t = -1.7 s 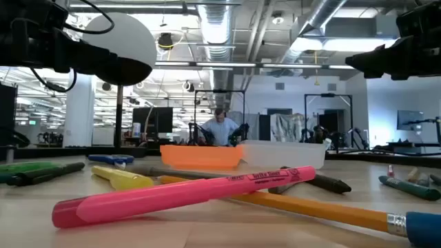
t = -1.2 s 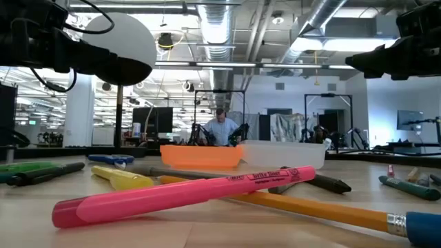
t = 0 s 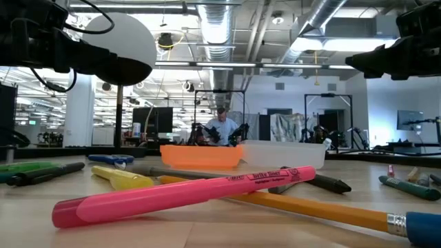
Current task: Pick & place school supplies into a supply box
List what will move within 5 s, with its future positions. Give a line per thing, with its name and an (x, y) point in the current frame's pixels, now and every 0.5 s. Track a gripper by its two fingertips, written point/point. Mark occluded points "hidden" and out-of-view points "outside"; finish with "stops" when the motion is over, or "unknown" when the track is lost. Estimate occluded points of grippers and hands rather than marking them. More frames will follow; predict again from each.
blue pen: (110, 159) (110, 159) (110, 159) (110, 159) (110, 159) (110, 159) (110, 159) (89, 160) (61, 162) (69, 162) (69, 162)
black pen: (47, 174) (47, 174) (47, 174) (47, 174) (47, 174) (47, 174) (47, 174) (30, 173) (10, 172) stops
robot's left gripper: (117, 57)/(110, 55) (117, 55)/(110, 52) (119, 60)/(114, 50) (113, 67)/(104, 57) (114, 105)/(105, 102) (119, 133)/(112, 139) (128, 139)/(120, 149) (123, 153)/(115, 162) (97, 151)/(85, 158) (103, 142)/(93, 150) (75, 149)/(62, 154)
robot's right gripper: (352, 60)/(346, 61) (352, 60)/(346, 61) (353, 43)/(346, 50) (352, 59)/(346, 63) (352, 59)/(346, 64) (352, 59)/(346, 64) (352, 56)/(346, 60) stops

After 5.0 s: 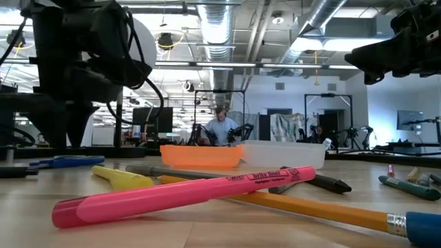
blue pen: (69, 162) (67, 162) (66, 163) (65, 163) (66, 164) (69, 164) (75, 164) (78, 162) (79, 162) (79, 162) (83, 161)
robot's left gripper: (75, 149)/(62, 154) (71, 156)/(59, 161) (84, 151)/(70, 158) (85, 152)/(63, 159) (104, 153)/(80, 159) (109, 159)/(94, 166) (89, 163)/(85, 168) (62, 166)/(63, 167) (68, 161)/(69, 164) (79, 148)/(82, 154) (96, 143)/(84, 145)

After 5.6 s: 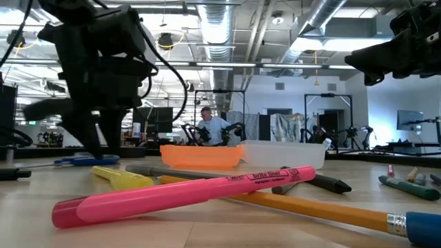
blue pen: (87, 161) (98, 160) (96, 160) (92, 160) (83, 161) (70, 162) (53, 163) (38, 162) (34, 162) stops
robot's left gripper: (116, 155)/(102, 161) (117, 159)/(112, 164) (113, 156)/(113, 160) (102, 162)/(105, 162) (75, 164)/(71, 161) (63, 165)/(56, 162) (7, 164)/outside (10, 164)/outside outside (2, 151)/outside (27, 155)/(10, 161)

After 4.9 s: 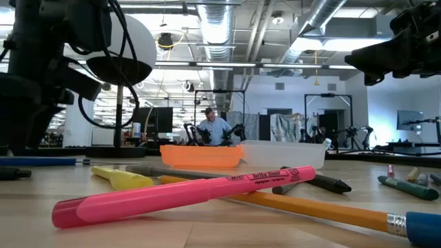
blue pen: (34, 162) (31, 162) (27, 163) (38, 157) (104, 124) (169, 91) (209, 72) hidden hidden hidden hidden
robot's left gripper: (31, 150)/(15, 155) (11, 166)/outside (2, 172)/outside (4, 167)/outside (36, 144)/(30, 145) (149, 109)/(149, 108) (229, 77)/(232, 72) (263, 115)/(268, 109) (262, 120)/(269, 113) (256, 127)/(268, 117) (251, 119)/(258, 107)
robot's right gripper: (352, 54)/(346, 59) (352, 54)/(346, 59) (352, 54)/(346, 59) (352, 54)/(346, 59) (352, 54)/(346, 59) (352, 54)/(346, 59) (352, 53)/(346, 58) (352, 55)/(346, 59) (352, 59)/(346, 63) (352, 59)/(346, 63) (341, 81)/(338, 86)

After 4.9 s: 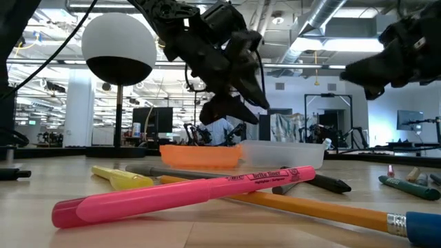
robot's left gripper: (258, 121)/(267, 108) (215, 85)/(219, 81) (168, 87)/(170, 92) (124, 116)/(125, 123) (117, 115)/(117, 123) (18, 154)/outside outside (15, 154)/outside (31, 150)/(10, 155) (35, 149)/(16, 154) (50, 144)/(34, 150)
robot's right gripper: (345, 72)/(340, 77) (329, 108)/(330, 112) (314, 120)/(316, 123) (299, 141)/(303, 142) (289, 141)/(294, 142) (286, 109)/(288, 110) (289, 100)/(290, 100) (305, 109)/(302, 110) (376, 131)/(366, 131) (400, 170)/(387, 166) (403, 178)/(396, 176)

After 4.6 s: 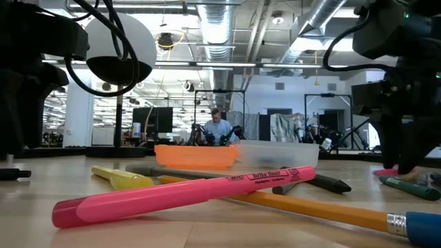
pink pencil: (393, 172) (394, 168) (396, 164) (388, 156) (343, 130) (300, 111) (270, 122) (261, 135) hidden hidden hidden
robot's left gripper: (35, 148)/(16, 154) (53, 142)/(38, 149) (60, 139)/(47, 146) (62, 139)/(49, 145) (66, 136)/(54, 143) (72, 134)/(60, 141) (76, 132)/(65, 139) (76, 132)/(65, 139) (76, 132)/(65, 139) (112, 118)/(90, 123) (124, 171)/(96, 176)
robot's right gripper: (402, 175)/(389, 170) (402, 178)/(399, 176) (398, 177)/(398, 177) (395, 159)/(395, 159) (363, 128)/(363, 128) (284, 104)/(284, 104) (258, 119)/(258, 119) (260, 132)/(260, 133) (258, 125)/(261, 128) (275, 67)/(272, 71) (319, 57)/(311, 60)

